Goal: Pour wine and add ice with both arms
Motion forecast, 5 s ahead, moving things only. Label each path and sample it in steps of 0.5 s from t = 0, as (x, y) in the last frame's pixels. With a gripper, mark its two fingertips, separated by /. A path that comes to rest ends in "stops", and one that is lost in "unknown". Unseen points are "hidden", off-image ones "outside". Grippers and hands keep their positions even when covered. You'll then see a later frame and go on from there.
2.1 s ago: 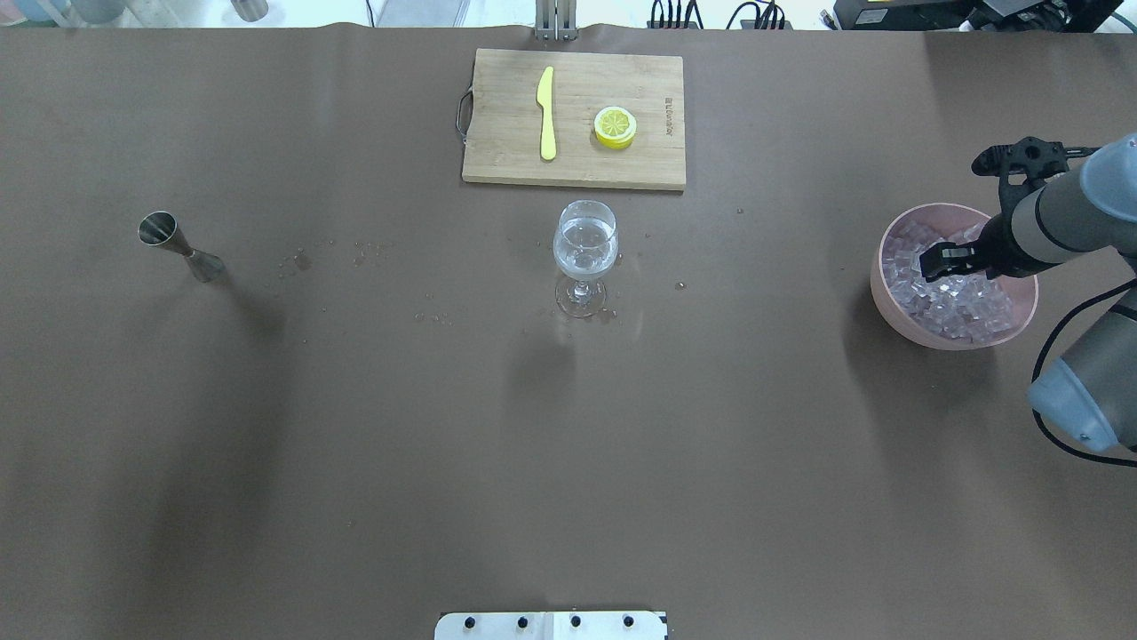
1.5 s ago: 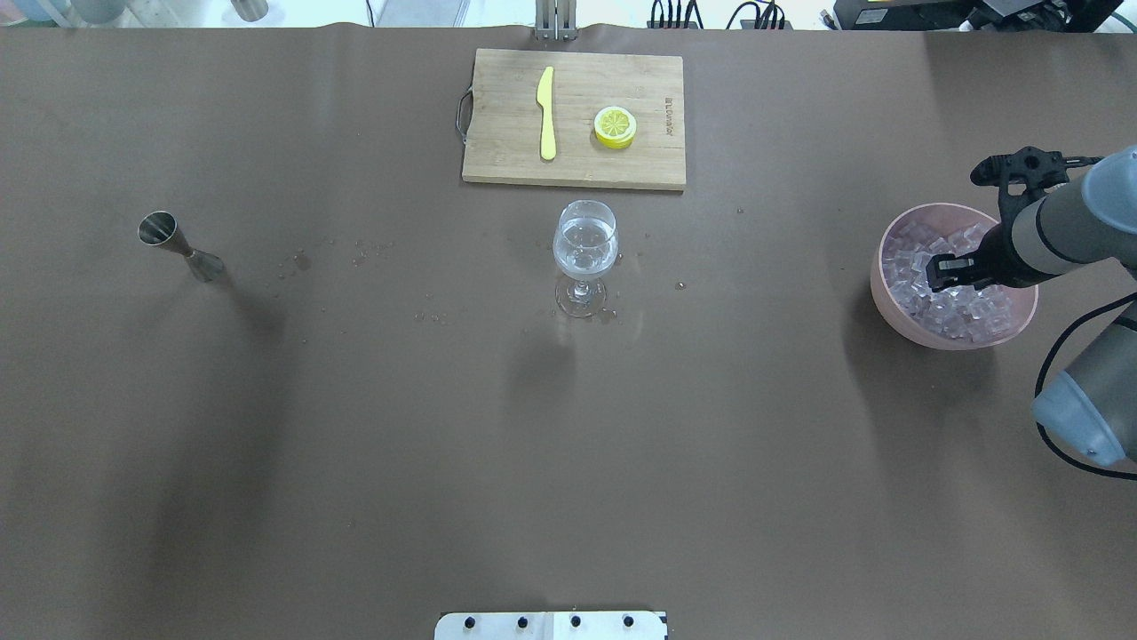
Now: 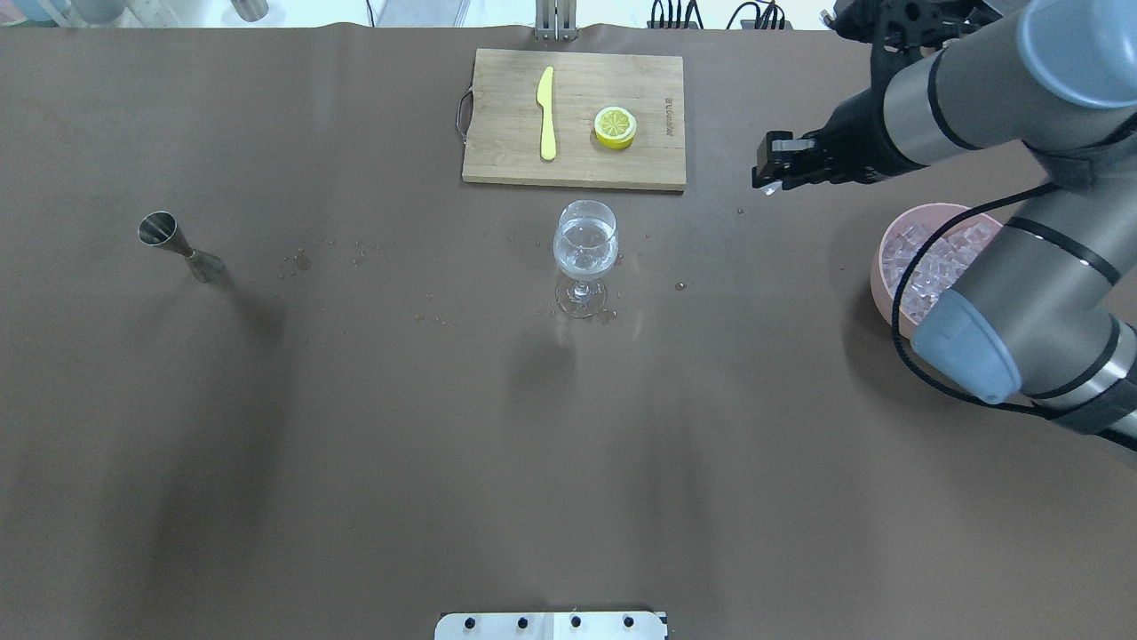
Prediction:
clear ice cube: (771, 187) (666, 181) (603, 193) (578, 199) (575, 212) (572, 224) (577, 233) (582, 241) stops
robot's right gripper: (757, 177)/(782, 179) (649, 170)/(675, 175) (582, 182)/(610, 188) (572, 189)/(600, 195) (576, 206)/(604, 210) (572, 216)/(599, 221) (561, 215)/(609, 223) (544, 210)/(623, 223) (602, 213)/(684, 216) (775, 169)/(856, 159) (984, 138)/(1059, 115)

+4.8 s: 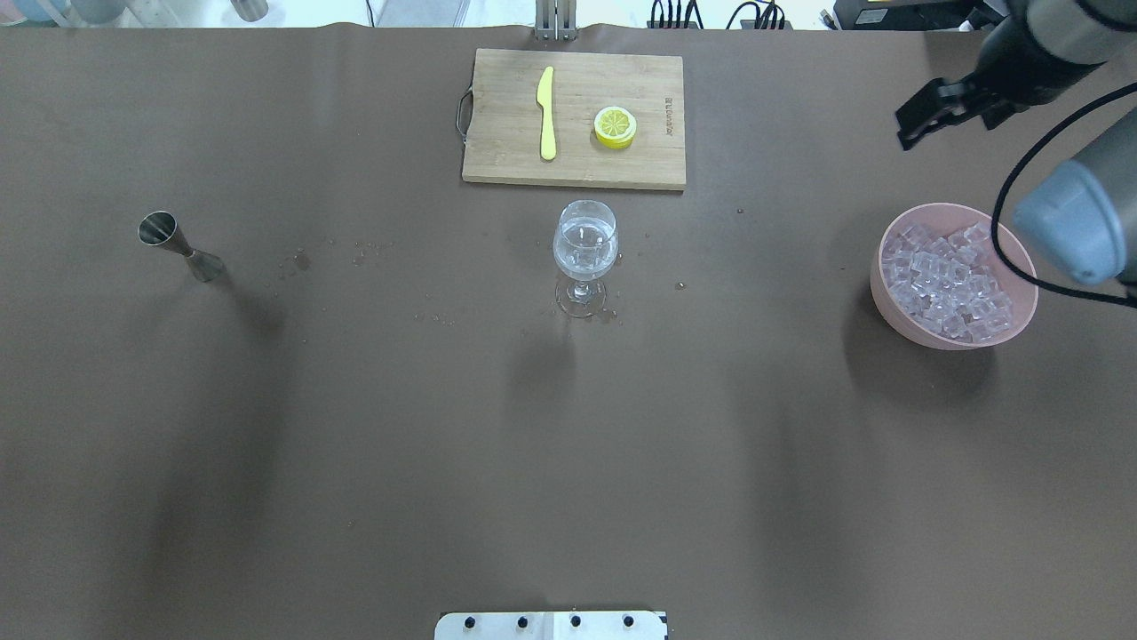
robot's right gripper: (901, 143)/(979, 123) (1102, 164)/outside outside outside outside outside stops

